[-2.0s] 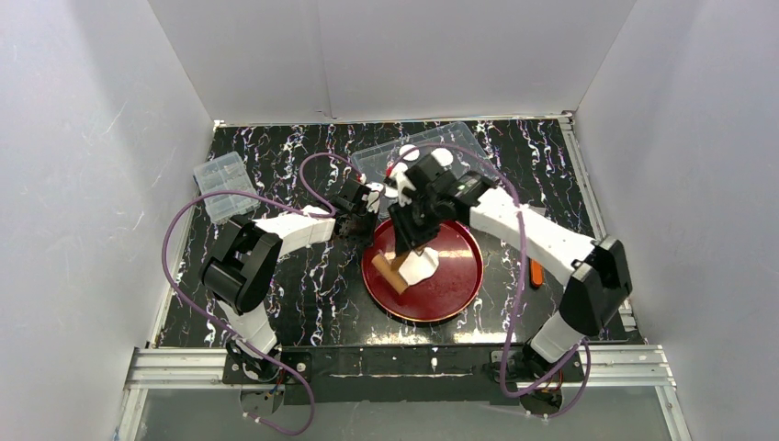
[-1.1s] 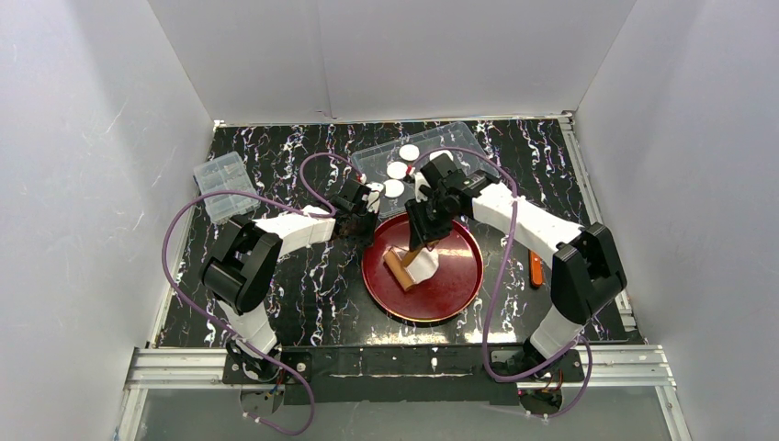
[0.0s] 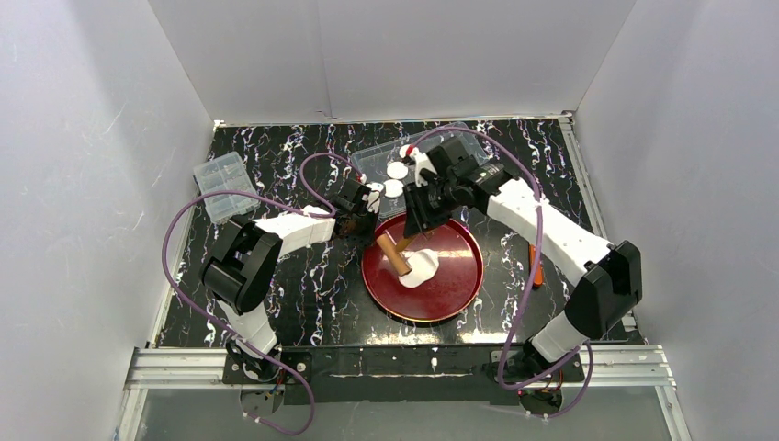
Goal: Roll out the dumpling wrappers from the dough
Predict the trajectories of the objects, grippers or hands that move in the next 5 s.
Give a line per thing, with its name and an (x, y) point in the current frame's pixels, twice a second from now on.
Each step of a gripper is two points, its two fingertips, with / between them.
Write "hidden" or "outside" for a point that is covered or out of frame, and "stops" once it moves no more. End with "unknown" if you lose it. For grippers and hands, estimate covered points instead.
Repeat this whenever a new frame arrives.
wooden dough roller: (402, 249) (418, 267) (404, 277) (404, 268) (419, 256) (409, 269) (404, 272) (411, 265) (421, 253) (425, 251) (429, 250)
right gripper: (408, 234)/(416, 239) (422, 251)/(431, 254) (410, 260)/(420, 263) (407, 253)/(417, 256) (421, 241)/(431, 245) (415, 253)/(425, 257) (408, 256)/(417, 260) (413, 249)/(422, 253) (423, 238)/(433, 242) (426, 238)/(436, 240) (433, 237)/(442, 241)

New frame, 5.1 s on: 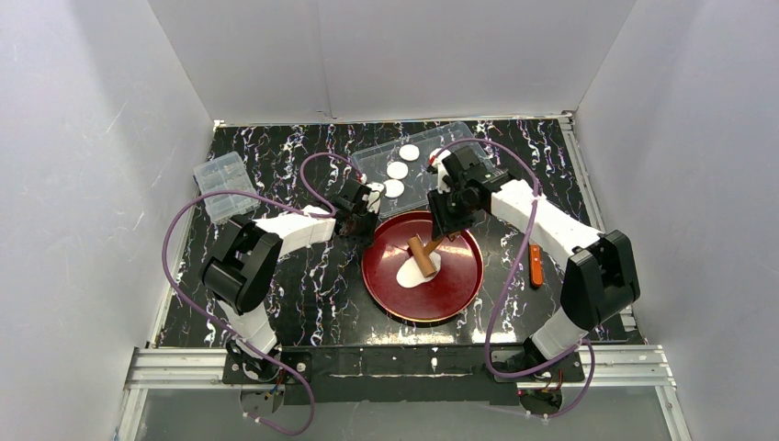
wooden dough roller: (430, 250) (432, 250) (435, 250) (435, 249) (436, 248) (439, 246) (452, 244) (447, 245) (441, 248) stops
right gripper: (436, 236)/(444, 241) (440, 236)/(449, 241) (444, 236)/(452, 241) (440, 235)/(449, 240) (438, 233)/(447, 238) (439, 233)/(448, 236) (449, 230)/(459, 234) (444, 232)/(454, 236) (440, 236)/(450, 240) stops

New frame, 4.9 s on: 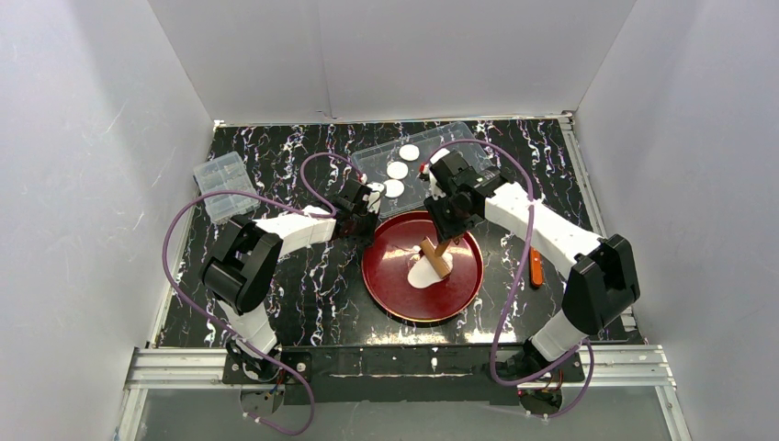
right gripper: (439, 239)/(449, 242) (439, 239)/(449, 242) (432, 245)/(441, 247) (427, 247)/(437, 249) (423, 241)/(433, 243) (437, 234)/(446, 236) (447, 236)/(456, 236) (445, 235)/(455, 236) (433, 238)/(443, 239) (434, 243)/(444, 244) (433, 246)/(443, 247)

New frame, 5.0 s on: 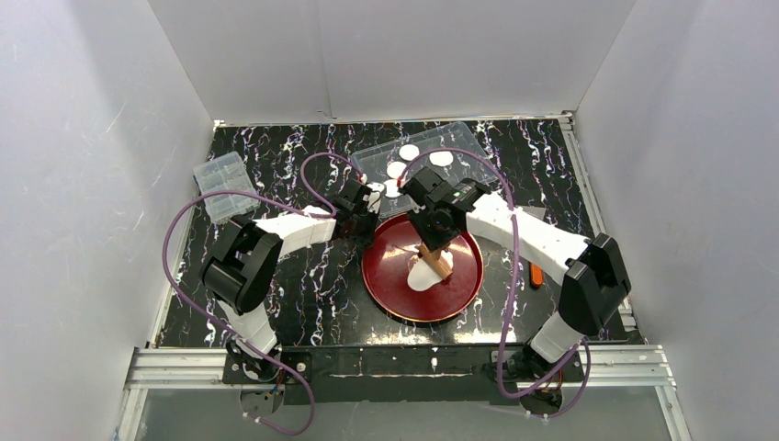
wooden dough roller: (438, 253) (437, 258) (435, 263) (412, 278) (394, 288) (405, 278) (432, 259) (433, 266) (433, 267) (428, 271) (425, 273)
right gripper: (433, 246)/(443, 247) (424, 257)/(435, 252) (420, 261)/(431, 257) (401, 274)/(412, 272) (389, 278)/(399, 280) (400, 268)/(409, 270) (426, 253)/(436, 253) (423, 262)/(434, 258) (416, 268)/(427, 262) (410, 274)/(421, 267) (407, 278)/(418, 271)

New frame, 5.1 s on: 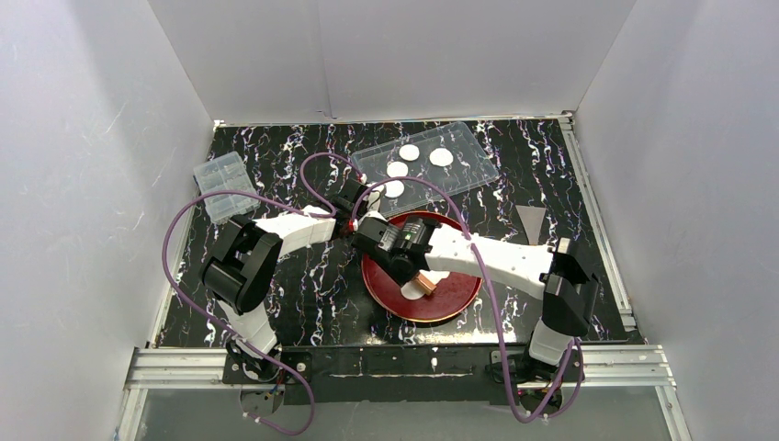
wooden dough roller: (425, 274) (417, 282) (400, 287) (405, 262) (433, 229) (434, 221) (420, 226) (412, 228) (404, 230) (400, 235) (390, 244)
left gripper: (363, 242)/(370, 240) (363, 242)/(370, 240) (363, 242)/(370, 240) (363, 242)/(370, 240) (363, 245)/(374, 238) (363, 241)/(378, 230) (369, 237)/(383, 224) (379, 236)/(392, 223) (389, 236)/(401, 222) (395, 239)/(406, 225) (388, 248)/(397, 235)
right gripper: (407, 279)/(417, 272) (402, 283)/(413, 278) (392, 285)/(403, 284) (404, 257)/(414, 261) (440, 219)/(448, 227) (446, 207)/(453, 215) (436, 209)/(443, 217) (435, 211)/(441, 219) (434, 213)/(439, 222) (432, 218)/(436, 226) (422, 224)/(429, 233)

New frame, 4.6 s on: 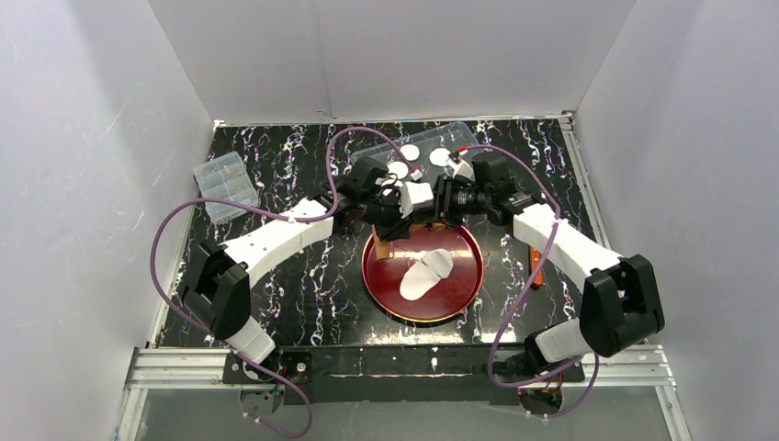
wooden dough roller: (400, 236) (388, 246) (375, 253) (355, 243) (303, 235) (272, 238) (275, 246) stops
metal ring cutter: (344, 217) hidden hidden hidden (344, 217) (344, 217) (344, 217) (344, 217) (345, 217) (371, 225) (398, 255)
left gripper: (396, 240)/(407, 227) (386, 250)/(395, 237) (378, 255)/(386, 243) (359, 244)/(366, 232) (303, 233)/(313, 229) (270, 234)/(283, 236) (279, 236)/(292, 238) (308, 203)/(328, 204) (330, 217)/(340, 213) (356, 221)/(365, 217) (385, 248)/(393, 245)
right gripper: (431, 219)/(436, 228) (420, 225)/(427, 235) (412, 215)/(429, 227) (424, 198)/(447, 209) (456, 206)/(477, 215) (473, 223)/(492, 233) (471, 236)/(490, 245) (467, 240)/(488, 250) (466, 241)/(487, 250) (475, 240)/(495, 248) (485, 243)/(505, 250)

